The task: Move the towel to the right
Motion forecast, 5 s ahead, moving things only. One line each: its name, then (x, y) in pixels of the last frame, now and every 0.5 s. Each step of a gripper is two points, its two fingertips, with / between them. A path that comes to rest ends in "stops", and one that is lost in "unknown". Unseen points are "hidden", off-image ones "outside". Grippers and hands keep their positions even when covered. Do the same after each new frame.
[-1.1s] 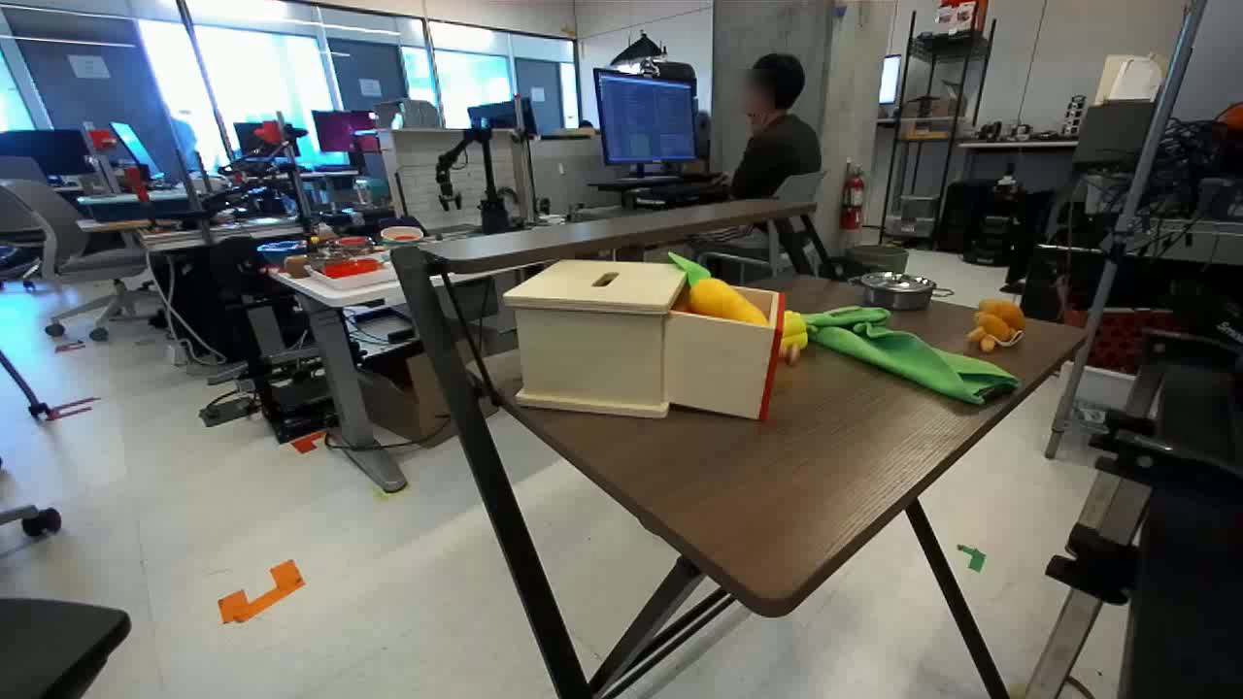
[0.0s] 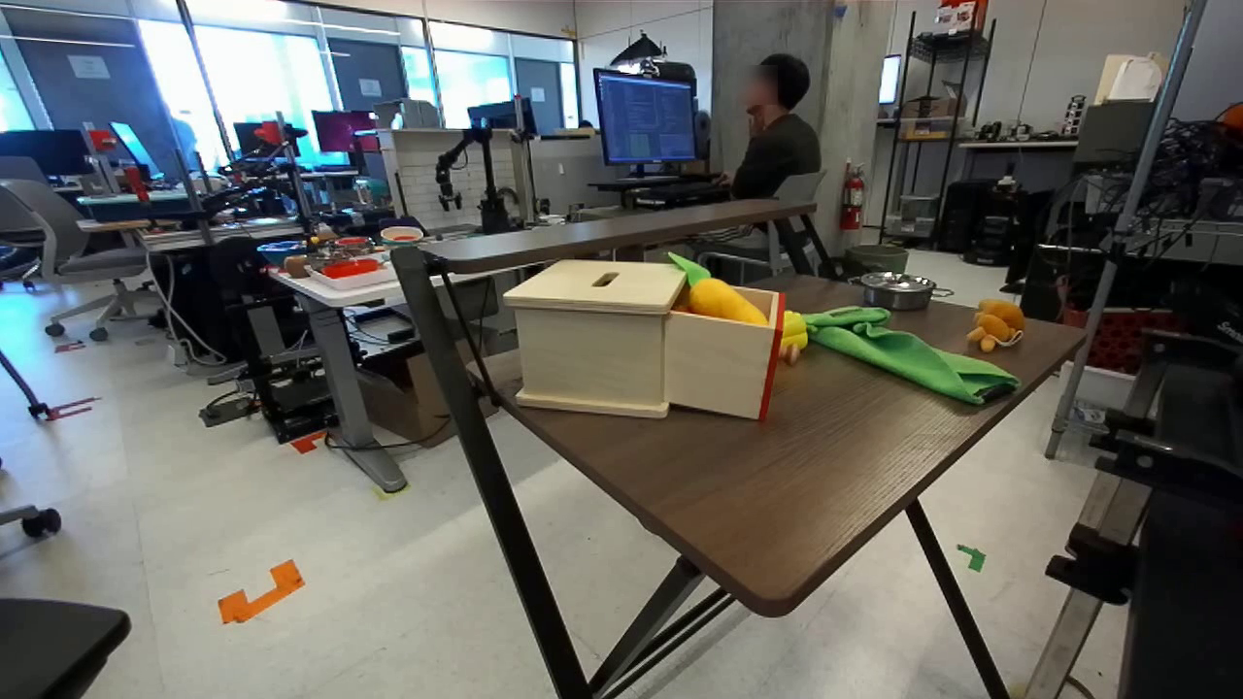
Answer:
green towel: (907, 351) (907, 351) (907, 351) (907, 351) (907, 351) (907, 351) (904, 350) (894, 346) (890, 337) (884, 329) (878, 324)
gripper: outside (1077, 64)/(1007, 64) (1002, 184)/(931, 181) (1016, 204)/(938, 209) (999, 265)/(914, 260) (945, 305)/(868, 291) (881, 336)/(811, 316) (859, 353)/(794, 331) (866, 341)/(805, 321) (862, 339)/(803, 322) (854, 323)/(799, 307)

